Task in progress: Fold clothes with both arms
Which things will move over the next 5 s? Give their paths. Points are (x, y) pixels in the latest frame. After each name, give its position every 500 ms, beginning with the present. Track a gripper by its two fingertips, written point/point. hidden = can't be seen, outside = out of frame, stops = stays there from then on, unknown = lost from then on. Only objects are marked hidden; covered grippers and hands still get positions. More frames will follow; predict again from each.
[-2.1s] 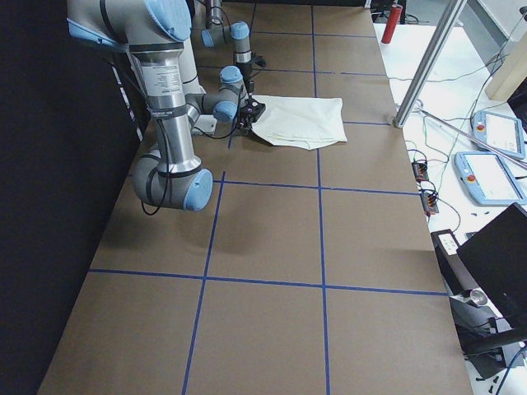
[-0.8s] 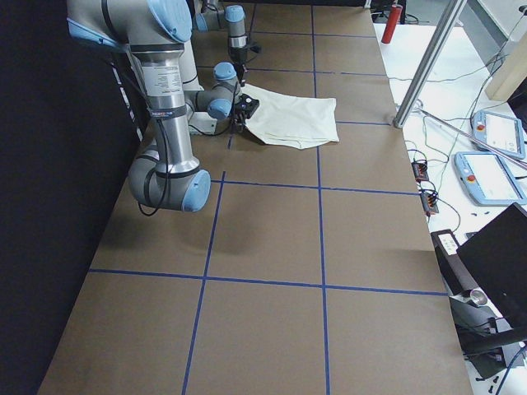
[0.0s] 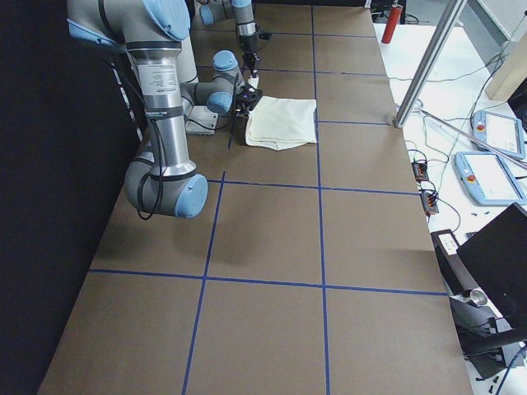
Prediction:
cream cloth garment: (280, 120) (285, 123) (290, 124) (294, 126) (298, 127) stops
robot's left gripper: (257, 79)/(257, 79) (284, 83)/(284, 83) (297, 92)/(297, 92) (309, 91)/(310, 92) (307, 82)/(310, 84) (306, 82)/(308, 83) (306, 81)/(308, 82) (308, 78)/(308, 78) (307, 77)/(307, 77) (306, 78)/(306, 78) (306, 94)/(306, 94)
robot's right gripper: (250, 115)/(249, 116) (281, 120)/(280, 121) (297, 131)/(296, 131) (305, 136)/(305, 136) (308, 137)/(308, 138) (325, 135)/(319, 141) (312, 117)/(303, 130) (290, 126)/(288, 130) (312, 134)/(312, 134) (350, 135)/(350, 135) (354, 146)/(354, 146)

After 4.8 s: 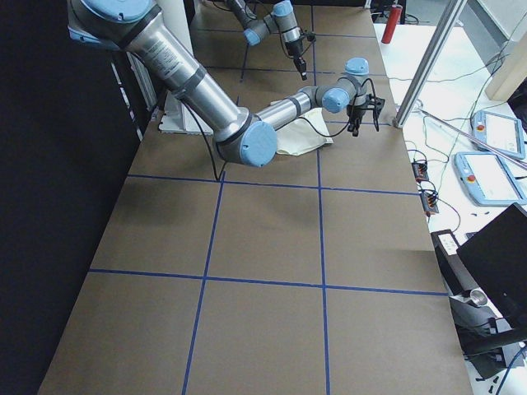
robot's left gripper: (306, 83)/(306, 83) (306, 105)/(306, 105) (300, 119)/(300, 119) (308, 122)/(308, 122) (331, 101)/(331, 102) (324, 96)/(324, 96) (317, 100)/(318, 102) (315, 102)/(315, 104) (314, 104)/(314, 104) (315, 103)/(315, 103) (316, 95)/(316, 95)
robot's right gripper: (356, 138)/(356, 138) (352, 149)/(352, 149) (349, 152)/(349, 152) (349, 152)/(349, 152) (347, 151)/(347, 151) (345, 152)/(345, 153) (340, 156)/(338, 160) stops

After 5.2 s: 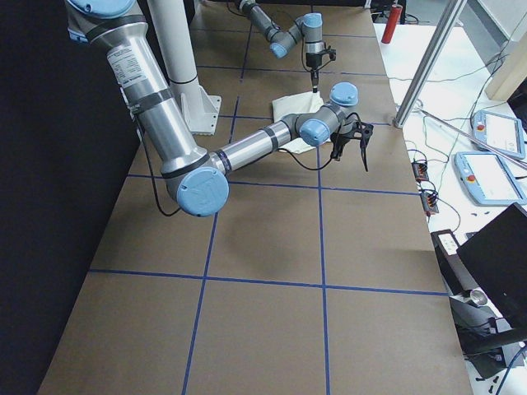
robot's left gripper: (315, 94)/(315, 94) (316, 93)/(316, 93) (318, 78)/(319, 81) (314, 53)/(312, 57) (313, 20)/(310, 24) outside outside outside outside/(281, 0) stops
robot's right gripper: (339, 155)/(338, 160) (339, 155)/(337, 161) (336, 166)/(333, 172) (327, 194)/(325, 202) (317, 218)/(315, 241) (295, 233)/(293, 260) (286, 236)/(283, 264) stops

